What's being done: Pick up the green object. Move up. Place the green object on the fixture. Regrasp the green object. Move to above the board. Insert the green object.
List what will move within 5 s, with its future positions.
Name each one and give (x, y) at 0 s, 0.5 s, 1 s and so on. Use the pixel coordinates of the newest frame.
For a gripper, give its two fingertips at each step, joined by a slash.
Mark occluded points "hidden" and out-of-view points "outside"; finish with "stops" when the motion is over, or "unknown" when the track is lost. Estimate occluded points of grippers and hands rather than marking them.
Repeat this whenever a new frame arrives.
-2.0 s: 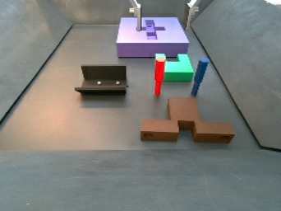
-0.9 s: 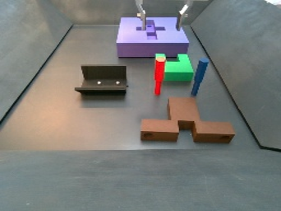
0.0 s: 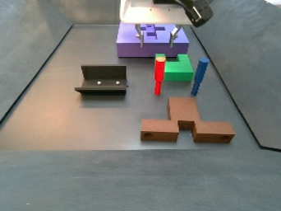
green U-shaped block: (174, 68) (174, 68) (174, 68) (174, 68) (174, 68) (174, 68) (174, 68) (175, 68) (175, 69) (173, 67) (173, 60)
gripper: (141, 44)/(168, 45) (145, 54)/(170, 54) (146, 57)/(172, 56) (147, 60)/(172, 59) (148, 61)/(173, 61) (148, 62)/(174, 62) (148, 62)/(174, 62) (153, 62)/(164, 62) (153, 64)/(165, 64) (152, 61)/(163, 61) (152, 49)/(164, 49)

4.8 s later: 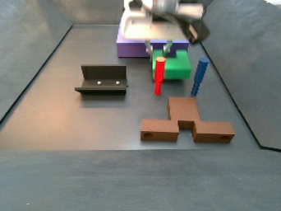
green U-shaped block: (171, 66) (176, 52) (159, 51) (140, 46) (122, 39) (112, 33) (105, 39) (101, 54) (102, 64) (102, 69) (102, 70)
gripper: (150, 59)/(162, 60) (152, 47)/(165, 47) (140, 43)/(152, 44) (121, 35)/(134, 37) (103, 25)/(116, 27) (91, 16)/(105, 18) (83, 22)/(98, 23) (79, 37)/(94, 38) (81, 47)/(95, 48) (76, 52)/(102, 53) (68, 46)/(101, 48)

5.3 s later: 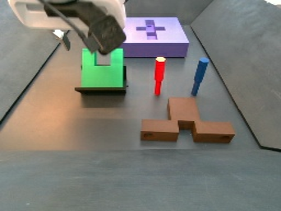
gripper: (67, 47)/(101, 48) (65, 49)/(99, 49) (65, 48)/(99, 48) (66, 44)/(100, 46) (65, 49)/(99, 52) (64, 53)/(97, 55) (70, 59)/(101, 60) (70, 59)/(101, 59) (78, 58)/(92, 59) stops

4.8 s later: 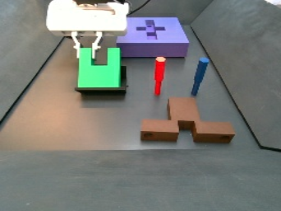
green U-shaped block: (100, 69) hidden hidden hidden hidden hidden hidden hidden (150, 7) (152, 12) (154, 15)
gripper: (79, 58)/(93, 59) (74, 51)/(89, 51) outside outside outside outside outside outside outside (134, 0)/(145, 1) (137, 3)/(148, 4)

